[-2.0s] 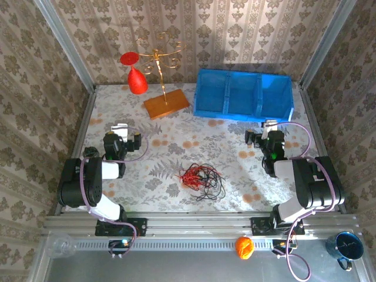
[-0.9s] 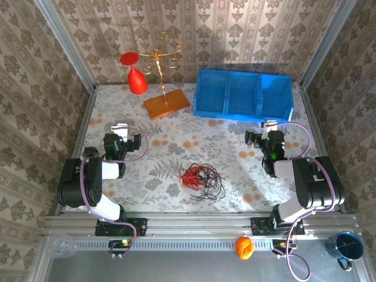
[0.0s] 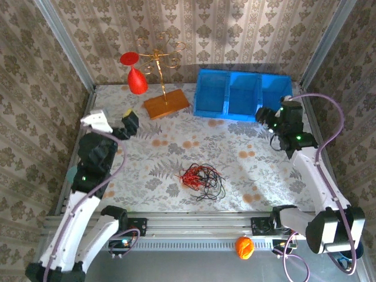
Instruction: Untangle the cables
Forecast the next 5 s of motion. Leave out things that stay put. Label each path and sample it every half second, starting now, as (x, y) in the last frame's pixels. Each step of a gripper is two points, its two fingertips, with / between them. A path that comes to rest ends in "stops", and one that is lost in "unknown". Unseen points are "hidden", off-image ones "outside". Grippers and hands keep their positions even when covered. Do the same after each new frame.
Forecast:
black cable: (207, 177) (207, 177) (206, 175) (209, 147) (211, 147) (212, 149) (212, 149) (210, 146) (207, 140) (209, 132) (211, 124)
black cable: (210, 183) (210, 183) (209, 182) (210, 156) (212, 155) (213, 156) (213, 157) (212, 157) (210, 156) stops
black cable: (205, 180) (205, 180) (204, 178) (206, 150) (208, 149) (209, 150) (208, 151) (202, 153) (196, 154) stops
red cable: (192, 177) (192, 177) (192, 176) (194, 151) (197, 150) (197, 151) (195, 151) (188, 152) (183, 153) stops
thin orange cable: (194, 176) (194, 176) (194, 175) (196, 150) (199, 149) (199, 150) (197, 150) (191, 149) (187, 149) stops
robot's left gripper: (108, 113)/(131, 110) (164, 158)/(178, 158) (174, 162)/(187, 163) (169, 156)/(183, 157) (172, 157)/(186, 157) (177, 152)/(188, 152) (180, 156)/(183, 156) (173, 155)/(173, 155) (167, 157)/(167, 157) stops
robot's right gripper: (261, 111)/(274, 117) (211, 174)/(221, 171) (211, 175)/(211, 175) (206, 142)/(211, 140) (217, 143)/(223, 141) (205, 143)/(212, 141) (208, 142)/(209, 142) (213, 133)/(214, 133) (219, 129)/(219, 129) (224, 121)/(225, 121) (231, 89)/(231, 89)

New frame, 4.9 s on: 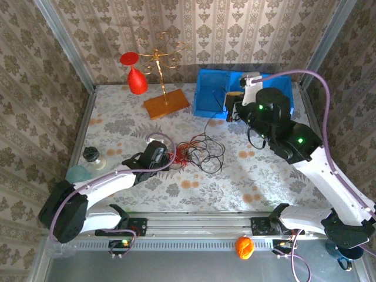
black cable: (210, 126) (212, 113) (218, 86) (222, 80) (223, 90) (230, 90) (238, 91) (241, 92) (244, 91) (260, 84) (276, 76)
black cable: (209, 155) (210, 155) (209, 151) (207, 149) (208, 150) (208, 150) (208, 151) (209, 151) (205, 150) (197, 147) (188, 145)
black cable: (195, 155) (195, 155) (193, 159) (193, 160) (193, 160) (193, 160) (193, 160) (193, 160) (191, 160) (186, 160) (180, 160)
red cable: (181, 154) (182, 154) (182, 155) (182, 155) (180, 157) (180, 157) (180, 156) (180, 156) (177, 157) (173, 159) (168, 161)
thin orange cable: (186, 149) (186, 149) (186, 149) (186, 149) (186, 151) (186, 151) (186, 151) (185, 151) (183, 152) (178, 153) (172, 155)
robot's left gripper: (165, 158)/(165, 158) (167, 160)/(167, 160) (167, 160)/(167, 160) (165, 162)/(169, 162) (175, 139)/(187, 142) (197, 133)/(201, 135) (185, 139)/(185, 139) (186, 134)/(194, 137) (201, 135)/(206, 137) (187, 135)/(187, 135) (166, 139)/(167, 139)
robot's right gripper: (229, 94)/(230, 94) (232, 75)/(233, 75) (249, 34)/(249, 34) (246, 27)/(246, 27) (243, 61)/(244, 61) (243, 66)/(244, 66) (269, 60)/(269, 60) (270, 60)/(270, 60) (259, 65)/(259, 65) (269, 64)/(269, 64) (308, 65)/(308, 65)

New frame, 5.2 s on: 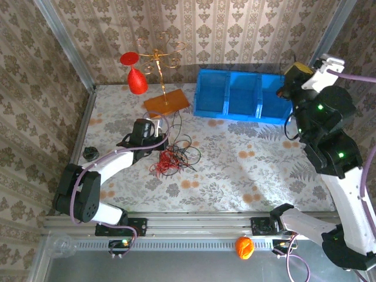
black cable: (282, 73) (234, 72) (217, 63) (210, 59) (209, 72) (209, 76) (210, 98) stops
black cable: (185, 144) (190, 148) (191, 148) (191, 148) (191, 148) (191, 148) (191, 148) (191, 148) (191, 148) (193, 147) (199, 144)
thin orange cable: (170, 156) (174, 156) (175, 156) (176, 155) (177, 154) stops
robot's left gripper: (167, 139)/(167, 139) (178, 147)/(182, 148) (173, 145)/(185, 148) (168, 150)/(185, 153) (159, 158)/(176, 160) (158, 158)/(176, 161) (158, 159)/(176, 161) (159, 160)/(175, 161) (152, 161)/(168, 160) (158, 166)/(165, 166) (165, 165)/(166, 165)
robot's right gripper: (297, 64)/(298, 64) (266, 55)/(266, 56) (231, 32)/(232, 32) (226, 23)/(226, 23) (213, 34)/(214, 34) (215, 50)/(216, 50) (215, 76)/(222, 76) (209, 99)/(217, 98) (194, 162)/(203, 159) (193, 161)/(193, 161) (204, 149)/(205, 148)

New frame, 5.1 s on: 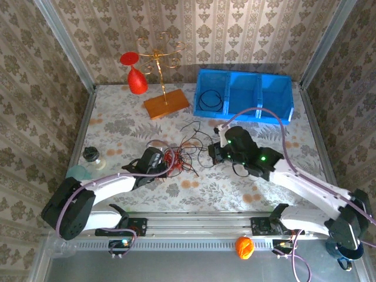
black cable: (200, 144) (225, 124) (256, 113) (266, 110) (270, 109) (255, 106) (235, 102) (215, 98) (211, 98) stops
black cable: (183, 161) (188, 157) (195, 151) (199, 151) (202, 151) (205, 153) (208, 154) (212, 155) stops
red cable: (173, 161) (176, 160) (178, 160) (180, 160) (183, 160) (187, 160) (191, 160) (194, 160) stops
thin orange cable: (179, 154) (182, 151) (184, 151) (186, 152) (189, 153) (192, 153) (196, 154) (200, 155) stops
robot's left gripper: (164, 166)/(165, 166) (166, 166)/(167, 166) (169, 165)/(170, 165) (170, 164)/(171, 164) (173, 165)/(173, 165) (188, 172)/(189, 172) (181, 163)/(189, 165) (168, 158)/(187, 162) (158, 162)/(177, 165) (166, 167)/(180, 169) (174, 166)/(184, 167)
robot's right gripper: (210, 146)/(210, 146) (235, 130)/(235, 130) (264, 118)/(264, 118) (295, 115)/(296, 115) (283, 110)/(284, 110) (252, 117)/(252, 117) (232, 104)/(232, 104) (214, 76)/(215, 76) (214, 88)/(222, 89) (215, 147)/(222, 145) (213, 159)/(220, 157)

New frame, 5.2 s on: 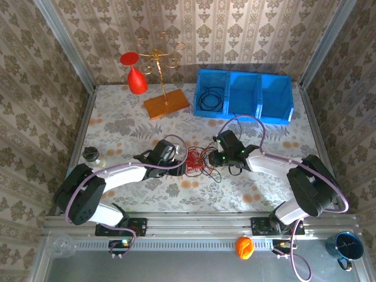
black cable: (212, 156) (211, 156) (206, 164) stops
red cable: (194, 161) (193, 161) (191, 159) (189, 158) (187, 158) (184, 157) (179, 159) (176, 160) (180, 150) (177, 152) (173, 158)
thin orange cable: (200, 156) (200, 156) (203, 154) (219, 140) (225, 138) (217, 141) (212, 143) (211, 140) (227, 128) (254, 115) (268, 104)
robot's left gripper: (175, 166)/(184, 168) (178, 166)/(182, 166) (176, 160)/(176, 160) (165, 162)/(165, 162) (155, 161)/(156, 161) (155, 166)/(164, 165) (168, 146)/(178, 147) (182, 145)/(184, 145) (176, 124)/(176, 124) (164, 138)/(165, 138) (168, 152)/(168, 152)
robot's right gripper: (212, 158)/(216, 157) (212, 156)/(212, 156) (219, 143)/(220, 143) (241, 130)/(242, 130) (257, 128)/(258, 128) (244, 146)/(244, 146) (234, 148)/(235, 147) (233, 142)/(234, 142) (253, 126)/(254, 126) (281, 114)/(282, 114) (275, 94)/(276, 94)

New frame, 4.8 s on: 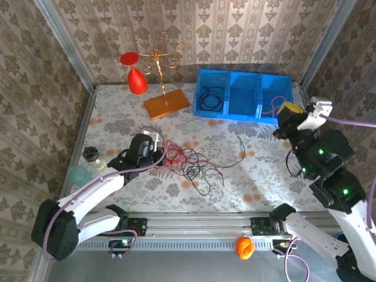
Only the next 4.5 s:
black cable: (210, 100) (210, 100) (210, 100) (210, 100) (210, 100) (210, 101) (209, 107) (207, 113) stops
black cable: (211, 98) (211, 98) (211, 98) (211, 98) (211, 98) (211, 99) (209, 105) (207, 111) (206, 113) (206, 113)
thin orange cable: (275, 106) (257, 101) (240, 95) (232, 75) (240, 92) (240, 103) (239, 109) (238, 114) (237, 117) (236, 118)
blue three-compartment bin: (243, 96) (243, 96) (243, 96) (243, 96) (243, 96) (243, 97) (243, 103) (242, 108) stops
robot's left gripper: (165, 151)/(165, 151) (170, 152)/(171, 152) (170, 153)/(171, 153) (171, 154)/(171, 154) (173, 156)/(173, 156) (173, 155)/(174, 155) (172, 155)/(174, 155) (172, 155)/(174, 155) (171, 158)/(175, 158) (159, 153)/(171, 154)
robot's right gripper: (286, 102)/(287, 102) (257, 84)/(258, 84) (249, 60)/(249, 60) (253, 47)/(253, 47) (251, 73)/(252, 73) (242, 80)/(252, 82) (223, 100)/(230, 100) (225, 109)/(230, 109) (221, 112)/(232, 112) (199, 158)/(209, 154)

